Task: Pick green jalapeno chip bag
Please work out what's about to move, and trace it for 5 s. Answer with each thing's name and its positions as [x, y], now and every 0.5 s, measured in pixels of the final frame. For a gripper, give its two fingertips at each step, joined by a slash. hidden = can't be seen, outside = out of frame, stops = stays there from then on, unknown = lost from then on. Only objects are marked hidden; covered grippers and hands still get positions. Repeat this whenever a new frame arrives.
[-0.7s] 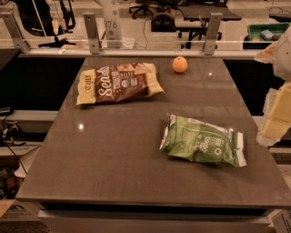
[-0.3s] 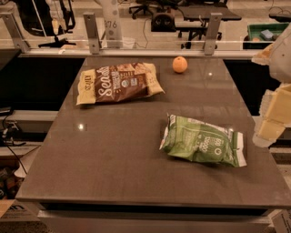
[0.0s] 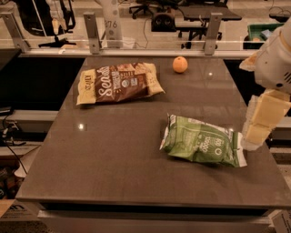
green jalapeno chip bag: [203, 141] [203, 141] [203, 141] [203, 141] [203, 141] [200, 136] [198, 131] [196, 123] [195, 107] [192, 90] [189, 75]
robot gripper: [248, 147]/[240, 66] [232, 155]/[225, 79] [224, 161]/[217, 90] [219, 165]/[214, 100] [214, 165]/[211, 111] [211, 154]/[210, 115] [209, 142]/[209, 119] [207, 130]/[208, 116] [206, 114]/[209, 99] [204, 96]/[207, 79] [201, 81]/[204, 63]

